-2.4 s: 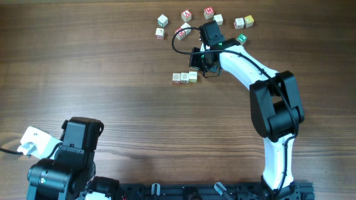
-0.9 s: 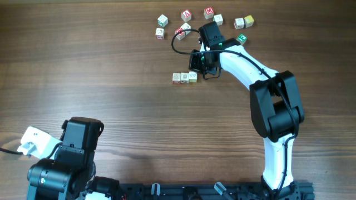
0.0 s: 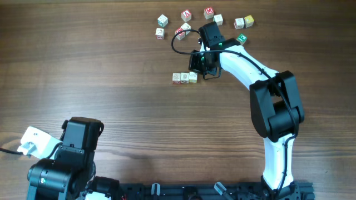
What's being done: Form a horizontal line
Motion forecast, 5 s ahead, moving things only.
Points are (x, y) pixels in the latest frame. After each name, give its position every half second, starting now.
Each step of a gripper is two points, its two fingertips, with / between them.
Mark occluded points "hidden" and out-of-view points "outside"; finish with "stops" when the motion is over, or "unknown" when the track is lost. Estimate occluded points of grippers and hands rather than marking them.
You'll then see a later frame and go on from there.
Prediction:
robot's right gripper: (192, 69)/(193, 69) (191, 69)/(191, 69) (190, 69)/(191, 69) (190, 69)/(191, 69) (190, 69)/(191, 69) (190, 69)/(190, 70) (188, 65)/(188, 65) (173, 65)/(173, 65) (157, 77)/(158, 77) (167, 93)/(167, 93) (175, 86)/(175, 86)

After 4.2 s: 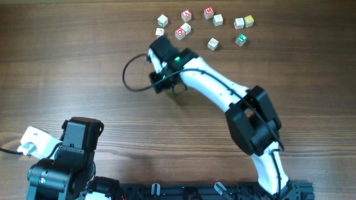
robot's right gripper: (158, 87)/(158, 87) (173, 88)/(173, 88) (175, 86)/(175, 86) (176, 86)/(176, 86) (180, 85)/(180, 85) (178, 86)/(178, 86) stops

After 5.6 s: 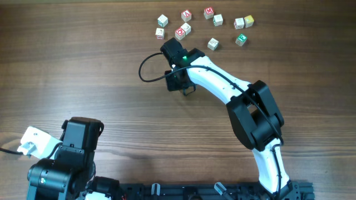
robot's right gripper: (176, 85)/(176, 85) (176, 85)/(176, 85) (177, 84)/(177, 84) (177, 84)/(177, 84) (177, 84)/(177, 84) (170, 88)/(170, 88) (165, 59)/(166, 59) (178, 55)/(179, 55) (204, 49)/(205, 49) (242, 23)/(275, 34) (240, 22)/(240, 22)

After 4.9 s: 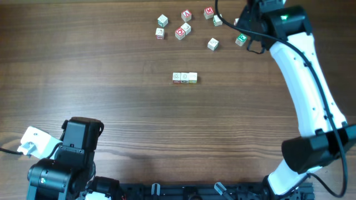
robot's right gripper: (249, 23)/(253, 25) (218, 39)/(218, 39) (197, 50)/(197, 51) (194, 58)/(194, 58) (192, 65)/(192, 65) (192, 67)/(193, 67) stops

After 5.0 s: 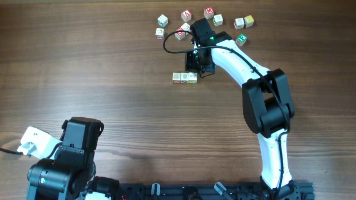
robot's right gripper: (191, 69)/(191, 69) (191, 69)/(191, 69) (191, 70)/(191, 70) (191, 70)/(191, 70) (191, 70)/(191, 70) (191, 67)/(192, 67) (211, 71)/(211, 72) (208, 75)/(208, 75) (201, 75)/(201, 75) stops

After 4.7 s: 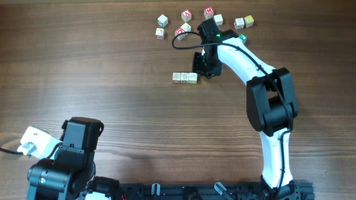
robot's right gripper: (199, 74)/(199, 74) (198, 74)/(199, 74) (209, 75)/(209, 75) (235, 45)/(264, 56) (303, 65)/(338, 85) (355, 113)/outside (326, 96)/(353, 118) (289, 94)/(322, 100) (279, 96)/(308, 102) (275, 99)/(303, 105) (275, 99)/(303, 105)

